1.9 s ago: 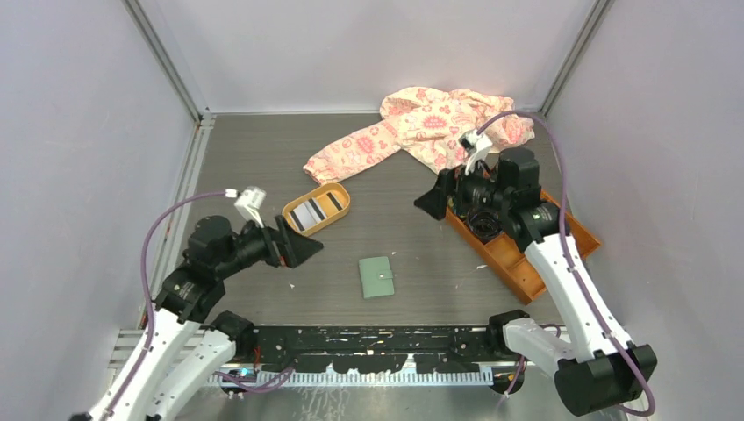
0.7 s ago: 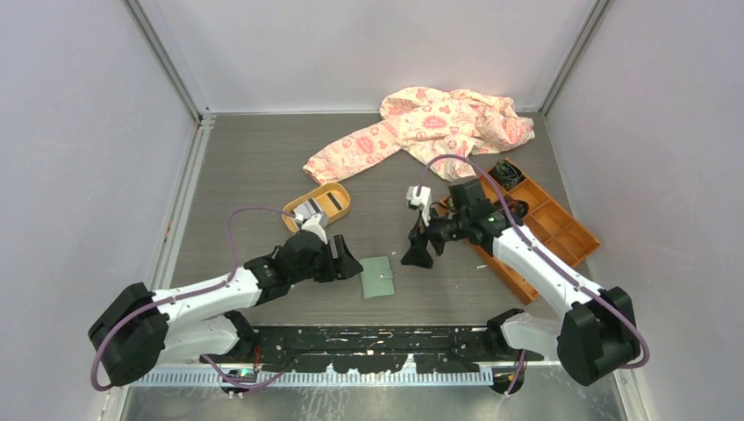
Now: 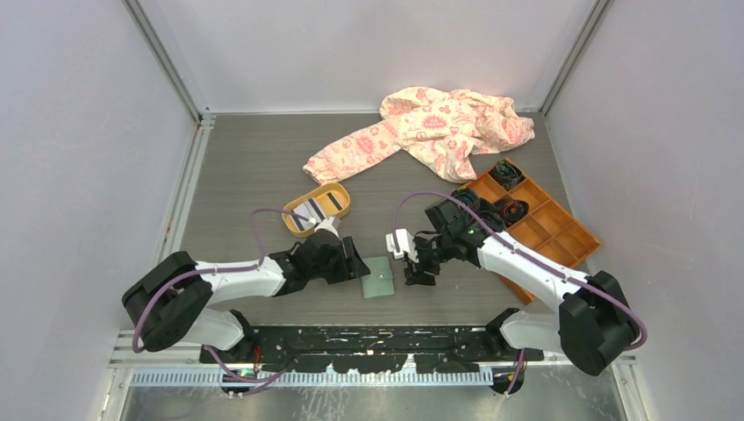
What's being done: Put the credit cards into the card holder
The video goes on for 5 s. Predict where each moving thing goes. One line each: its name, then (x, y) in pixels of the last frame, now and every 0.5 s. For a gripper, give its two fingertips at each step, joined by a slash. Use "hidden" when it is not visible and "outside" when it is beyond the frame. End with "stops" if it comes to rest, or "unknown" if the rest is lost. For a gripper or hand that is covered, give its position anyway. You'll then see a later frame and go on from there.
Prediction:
robot's left gripper: (354, 274)/(369, 270) (361, 275)/(373, 272) (370, 271)/(377, 269) (372, 276)/(373, 276) (371, 281)/(372, 281) (367, 281)/(368, 281) (367, 282)/(368, 282) (366, 280)/(367, 280) (367, 281)/(368, 281) (367, 280)/(368, 280) (356, 274)/(370, 270)
robot's right gripper: (406, 283)/(402, 261) (399, 294)/(394, 276) (400, 295)/(395, 281) (400, 290)/(397, 276) (391, 290)/(388, 274) (388, 294)/(385, 280) (387, 291)/(385, 281) (387, 285)/(386, 278) (387, 289)/(386, 273) (385, 284)/(385, 284) (386, 265)/(386, 265)

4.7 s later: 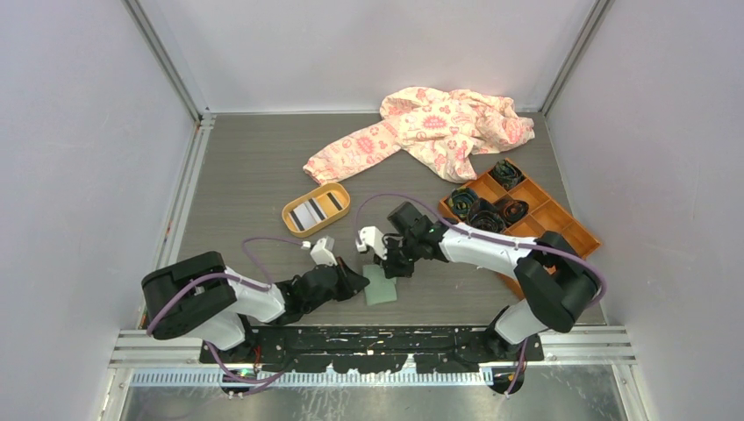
green card holder: (379, 284) (380, 276) (379, 275) (377, 270) stops
robot's left gripper: (366, 279)/(367, 279) (350, 273)/(369, 270) (362, 276)/(386, 277) (360, 277)/(380, 278) (351, 274)/(367, 275) (353, 268)/(354, 268) (345, 270)/(346, 270) (347, 272)/(347, 272) stops
robot's right gripper: (387, 274)/(387, 274) (383, 262)/(383, 262) (379, 259)/(379, 259) (379, 259)/(379, 259) (381, 260)/(381, 260) (387, 266)/(387, 266) (407, 286)/(402, 270) (392, 275)/(391, 270) (380, 269)/(381, 264) (360, 265)/(362, 261) (363, 268)/(365, 265)

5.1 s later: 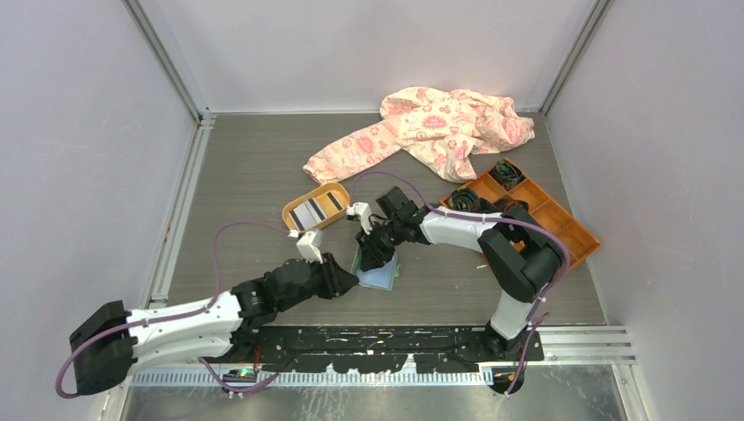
oval orange tray: (316, 209) (316, 209) (316, 209) (316, 209) (316, 209) (316, 209) (316, 209) (316, 209) (317, 209) (327, 214) (352, 217)
white card with black stripe: (324, 206) (324, 206) (324, 206) (324, 206) (324, 206) (324, 206) (324, 206) (324, 206) (325, 206) (332, 212) (350, 218)
robot's left gripper: (352, 277)/(358, 278) (367, 271)/(369, 272) (345, 259)/(347, 259) (346, 261)/(348, 261) (347, 266)/(349, 266) (350, 259)/(354, 259) (346, 245)/(356, 246) (283, 209)/(304, 202) (275, 217)/(291, 209) (293, 222)/(295, 221) (321, 232)/(323, 231)
robot's right gripper: (363, 268)/(364, 265) (362, 264)/(364, 262) (367, 259)/(369, 257) (370, 285)/(369, 279) (379, 281)/(378, 275) (393, 271)/(392, 264) (395, 258)/(395, 248) (397, 228)/(405, 213) (353, 207)/(361, 195) (354, 216)/(362, 206) (352, 221)/(363, 216)

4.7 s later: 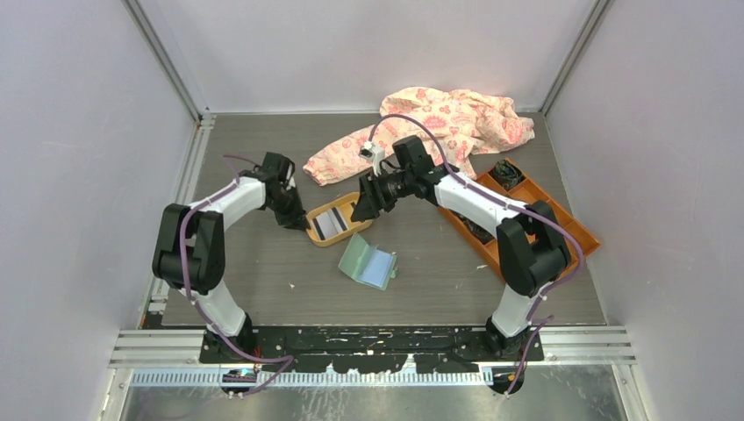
oval orange tray: (338, 219) (364, 216) (379, 214) (382, 214) stops
white card with black stripe: (339, 219) (359, 217) (372, 215) (374, 215) (372, 215) (371, 215) (372, 215) (376, 215) (378, 214) stops
robot's left gripper: (307, 228)/(309, 227) (331, 228)/(333, 226) (348, 221)/(350, 220) (350, 220)/(352, 219) (351, 218)/(353, 217) (349, 219)/(351, 218) (351, 218)/(353, 217) (352, 217)/(354, 216) (355, 216)/(357, 215) (350, 209)/(358, 206) (338, 201)/(347, 198)
robot's right gripper: (352, 218)/(361, 212) (357, 222)/(371, 216) (369, 217)/(386, 208) (364, 214)/(376, 212) (362, 207)/(370, 209) (364, 210)/(369, 212) (359, 208)/(364, 210) (363, 216)/(371, 217) (360, 221)/(366, 222) (363, 217)/(369, 219) (369, 211)/(374, 213)

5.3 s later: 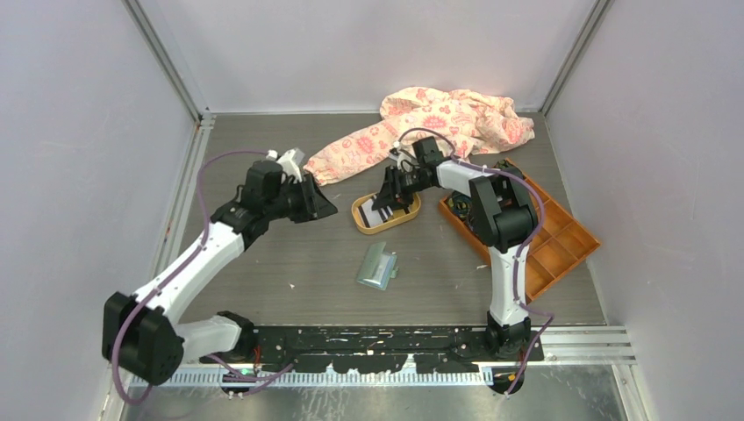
white card with black stripe: (384, 209) (388, 206) (394, 200) (395, 197) (395, 239) (388, 251) (367, 261) (343, 275) (336, 276) (340, 270) (338, 265)
robot's left gripper: (327, 211)/(336, 209) (318, 231)/(327, 231) (322, 237)/(330, 238) (332, 231)/(337, 242) (369, 246)/(378, 269) (388, 252)/(388, 253) (359, 255)/(359, 256) (334, 277)/(335, 277) (334, 275)/(334, 275) (334, 271)/(335, 272) (339, 260)/(340, 261)
robot's right gripper: (373, 209)/(378, 211) (380, 205)/(385, 207) (393, 203)/(393, 203) (395, 198)/(395, 198) (395, 242)/(395, 242) (392, 253)/(391, 252) (409, 267)/(403, 244) (402, 280)/(401, 277) (389, 292)/(388, 291) (386, 279)/(385, 276) (371, 260)/(371, 254)

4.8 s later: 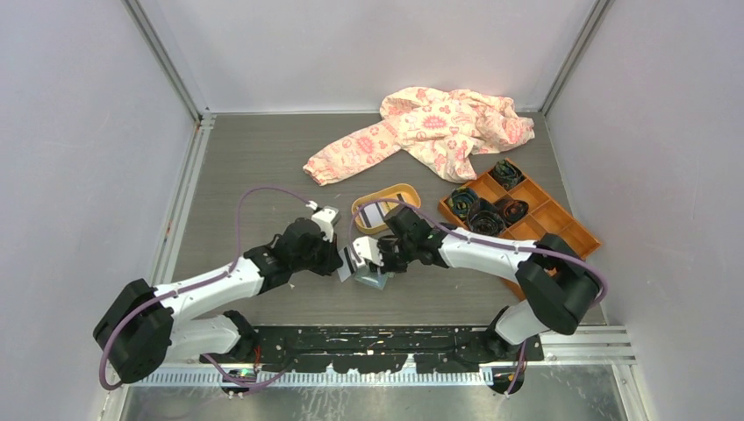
green card holder: (373, 268) (373, 265) (368, 261) (364, 258) (357, 258) (351, 260) (347, 261) (346, 261) (345, 261) (353, 258) (358, 258)
white card with black stripe: (344, 264) (333, 266) (350, 267) (360, 266) (337, 259) (330, 264) (325, 266) (326, 266) (331, 266) (333, 256) (338, 256)
robot's left gripper: (341, 262)/(342, 262) (327, 266)/(328, 267) (345, 290)/(345, 291) (360, 263)/(361, 263) (331, 259)/(332, 259) (322, 264)/(323, 264) (323, 265)/(324, 265) (322, 266)/(323, 266) (327, 268)/(328, 268) (328, 257)/(328, 257) (332, 257)/(333, 257)
robot's right gripper: (377, 269)/(376, 264) (361, 251)/(363, 245) (350, 253)/(354, 248) (349, 260)/(354, 255) (351, 258)/(356, 254) (365, 254)/(368, 247) (361, 255)/(362, 253) (335, 262)/(337, 260) (333, 261)/(335, 259) (344, 255)/(347, 252) (356, 249)/(361, 237)

